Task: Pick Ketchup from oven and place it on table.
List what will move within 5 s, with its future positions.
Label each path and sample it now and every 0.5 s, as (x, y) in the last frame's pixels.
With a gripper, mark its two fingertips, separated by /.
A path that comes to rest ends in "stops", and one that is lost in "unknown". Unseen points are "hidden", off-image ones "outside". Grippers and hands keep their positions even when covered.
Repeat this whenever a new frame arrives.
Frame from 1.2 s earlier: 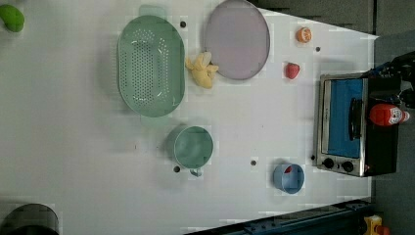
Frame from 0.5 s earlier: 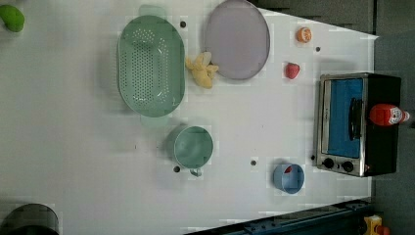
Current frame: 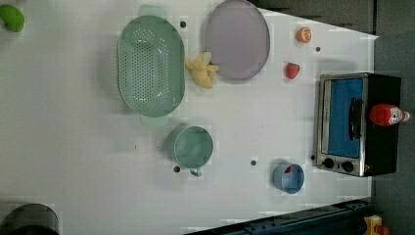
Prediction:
red ketchup bottle: (388, 115) (389, 116) (390, 116) (391, 117) (407, 106) (390, 91) (360, 85) (319, 94) (281, 115) (268, 115) (268, 115)
black robot gripper: outside outside outside (392, 104)/(393, 130) outside outside (345, 83)/(365, 106) (304, 94)/(323, 114) (268, 116)/(284, 130) (272, 109)/(289, 130) (335, 86)/(350, 115)

